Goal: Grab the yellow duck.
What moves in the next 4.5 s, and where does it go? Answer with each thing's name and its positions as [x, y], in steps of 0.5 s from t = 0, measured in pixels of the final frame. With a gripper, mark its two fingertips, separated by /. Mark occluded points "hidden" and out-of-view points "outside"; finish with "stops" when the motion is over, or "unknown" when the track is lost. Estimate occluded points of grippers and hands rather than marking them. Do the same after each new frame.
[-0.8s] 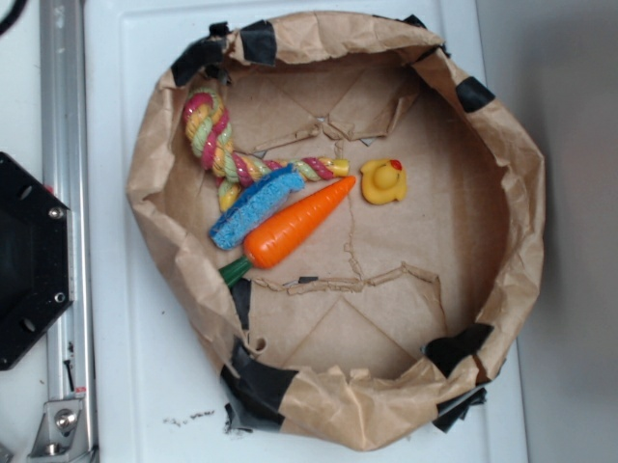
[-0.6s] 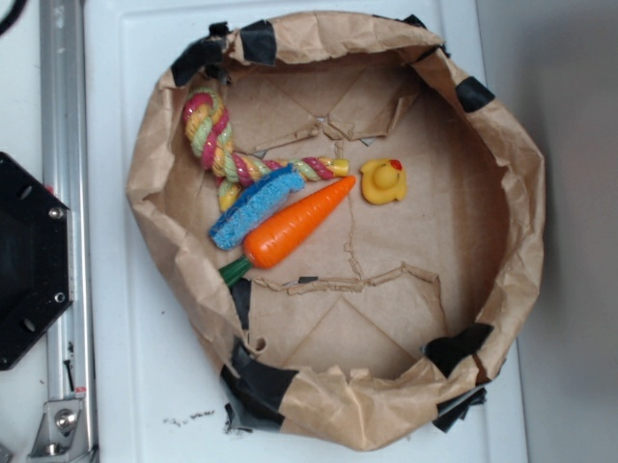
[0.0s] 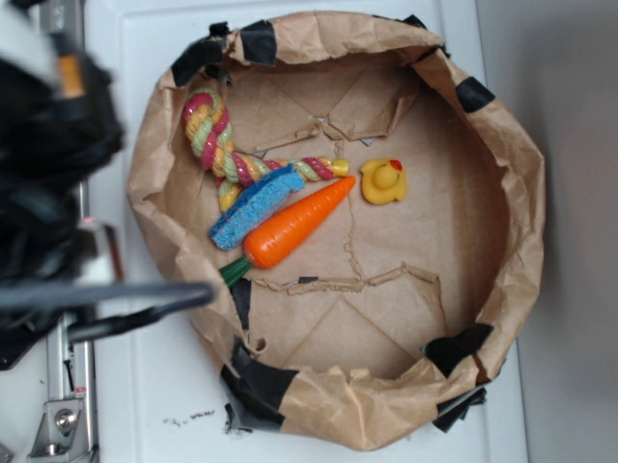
yellow rubber duck: [383, 181] [383, 181] [383, 181] [383, 181] [379, 193] [374, 205] [372, 202] [376, 198] [380, 194] [373, 187]
black robot gripper: [97, 246]/[92, 130] [275, 223]/[258, 125] [322, 206]/[295, 123] [369, 189]/[331, 121] [399, 211]/[355, 140] [417, 238]/[372, 158] [407, 243]/[377, 156] [398, 245]/[389, 162] [390, 246]/[401, 167] [375, 246]/[396, 159]

